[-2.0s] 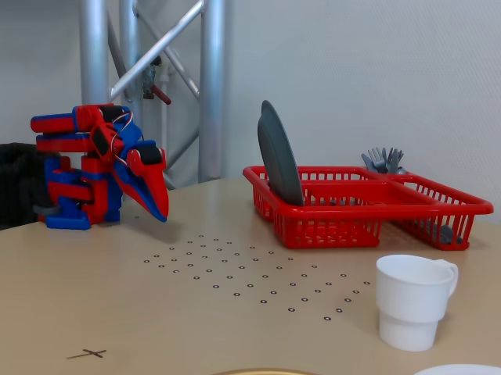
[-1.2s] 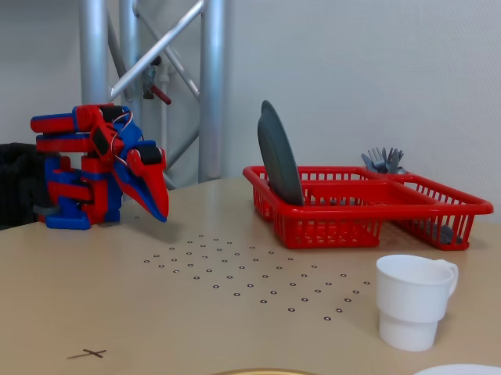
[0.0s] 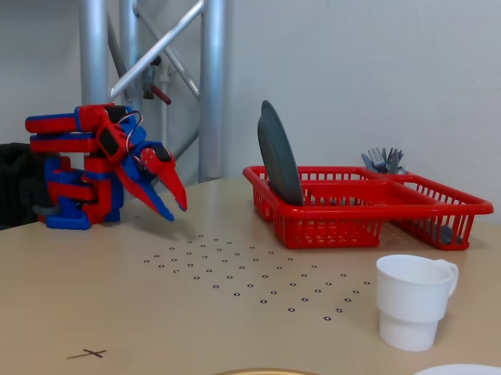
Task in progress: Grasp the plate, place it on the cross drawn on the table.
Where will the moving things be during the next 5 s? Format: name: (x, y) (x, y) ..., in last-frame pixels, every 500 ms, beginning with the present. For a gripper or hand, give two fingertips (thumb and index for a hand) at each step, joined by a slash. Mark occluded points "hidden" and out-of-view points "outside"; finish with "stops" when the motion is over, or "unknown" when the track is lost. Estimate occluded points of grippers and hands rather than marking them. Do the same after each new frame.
grey plate: (280, 159) (280, 159) (280, 159) (280, 159) (284, 159) (294, 158) (295, 125) (304, 57) (265, 12) (149, 134) (97, 272)
gripper: (180, 223)/(175, 223) (213, 151)/(208, 149) (223, 106)/(223, 101) (255, 128)/(261, 124) (272, 153)/(277, 153) (278, 153)/(278, 153) (281, 129)/(281, 129) (294, 66)/(294, 66) (253, 16)/(252, 16) (168, 121)/(167, 120) (113, 245)/(113, 245)

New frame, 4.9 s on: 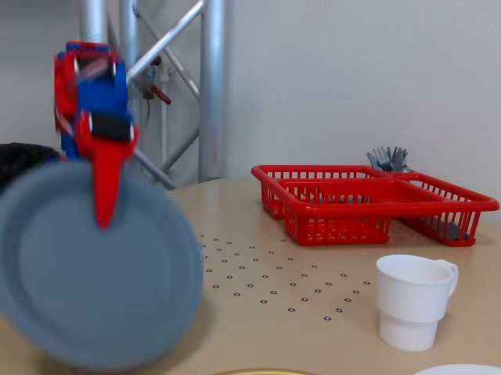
grey plate: (98, 265) (94, 298) (99, 319) (114, 348) (117, 355) stops
gripper: (115, 225)/(114, 225) (105, 277)/(104, 276) (103, 304)/(80, 300) (107, 287)/(72, 278) (178, 197)/(159, 190) (240, 70)/(240, 70) (220, 126)/(220, 126) (209, 180)/(209, 180) (182, 217)/(182, 217) stops

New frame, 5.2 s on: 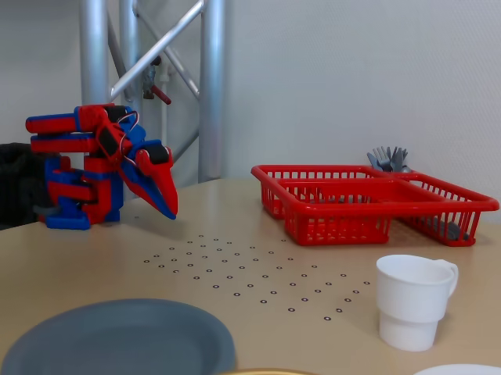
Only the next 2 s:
human hand: outside (132, 127)/(149, 116) (19, 122)/(36, 127) outside outside

